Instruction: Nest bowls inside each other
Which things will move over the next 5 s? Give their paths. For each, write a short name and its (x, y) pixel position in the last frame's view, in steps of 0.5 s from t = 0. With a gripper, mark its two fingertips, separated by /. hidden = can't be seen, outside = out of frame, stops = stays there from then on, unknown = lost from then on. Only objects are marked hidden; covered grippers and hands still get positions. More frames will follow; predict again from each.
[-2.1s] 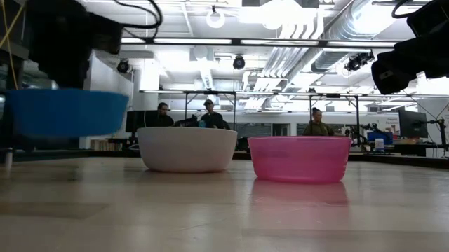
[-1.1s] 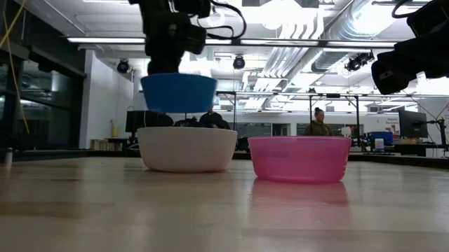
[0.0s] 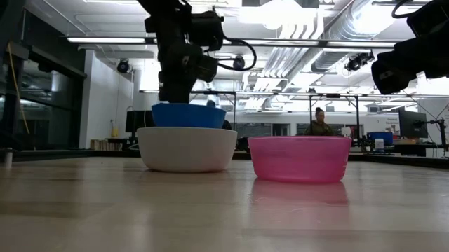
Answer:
robot's left gripper: (183, 118)/(183, 118) (181, 127)/(181, 127) (182, 133)/(183, 132) (187, 130)/(188, 129) (194, 103)/(195, 102) (189, 91)/(190, 90) (187, 83)/(189, 81) (170, 84)/(170, 81) (150, 92)/(150, 88) (133, 93)/(132, 92) (123, 92)/(122, 91)

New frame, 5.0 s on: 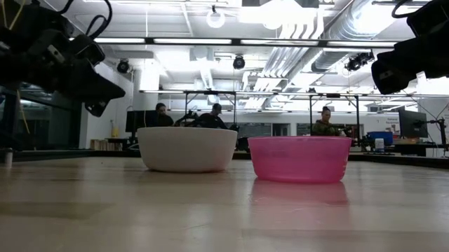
robot's left gripper: (123, 92)/(122, 91) (122, 105)/(122, 105) (118, 120)/(118, 119) (118, 113)/(117, 113) (117, 107)/(117, 106) stops
robot's right gripper: (394, 49)/(380, 56) (394, 49)/(380, 56) (394, 48)/(380, 56) (394, 49)/(380, 56) (394, 48)/(380, 56) (394, 48)/(380, 56) (394, 48)/(380, 56) (394, 48)/(380, 56) (391, 49)/(377, 57) (380, 44)/(369, 52) (349, 55)/(345, 60)

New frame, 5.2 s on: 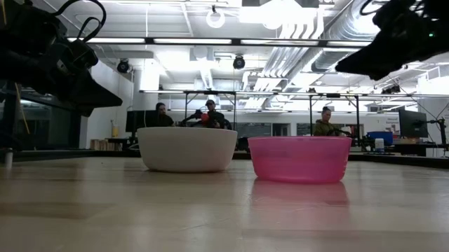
robot's right gripper: (336, 65)/(334, 68) (315, 72)/(317, 73) (305, 101)/(306, 102) (302, 109)/(302, 108) (315, 130)/(314, 130) (313, 141)/(311, 140) (312, 142)/(310, 141) (310, 146)/(308, 145) (311, 157)/(309, 156) (306, 146)/(304, 146) (306, 146)/(305, 146)

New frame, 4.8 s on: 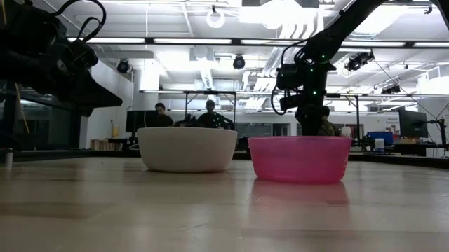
robot's right gripper: (306, 146)/(305, 146) (307, 146)/(307, 146) (306, 146)/(305, 146) (307, 147)/(306, 148) (307, 152)/(307, 152) (308, 152)/(307, 152) (309, 152)/(308, 152) (308, 152)/(308, 152) (308, 152)/(308, 152) (303, 152)/(303, 152) (282, 131)/(282, 131)

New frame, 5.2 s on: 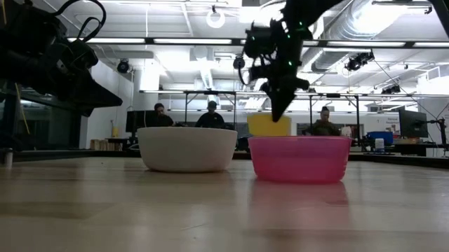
yellow bowl: (269, 126) (259, 115) (254, 109) (238, 89) (211, 92) (194, 92) (187, 90) (185, 105) (185, 118) (185, 130) (184, 138)
robot's right gripper: (274, 122)/(274, 122) (266, 109)/(266, 109) (271, 103)/(271, 103) (258, 83)/(258, 83) (244, 91)/(244, 91) (221, 87)/(221, 87) (211, 87)/(211, 87) (208, 100)/(208, 100) (209, 119)/(209, 119) (207, 119)/(207, 119) (205, 117)/(200, 117)

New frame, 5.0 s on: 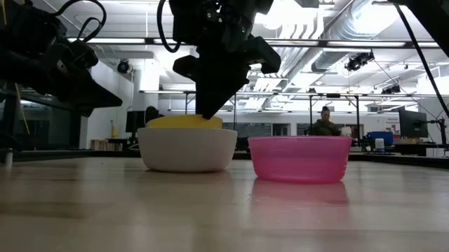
yellow bowl: (184, 137) (184, 146) stops
robot's right gripper: (205, 117)/(200, 117) (204, 114)/(197, 114) (207, 116)/(202, 116) (212, 72)/(209, 75) (245, 75)/(245, 76) (269, 104)/(270, 105) (258, 99)/(258, 100) (285, 115)/(286, 116) (295, 124)/(295, 125) (294, 132)/(293, 133) (298, 133)/(296, 133)

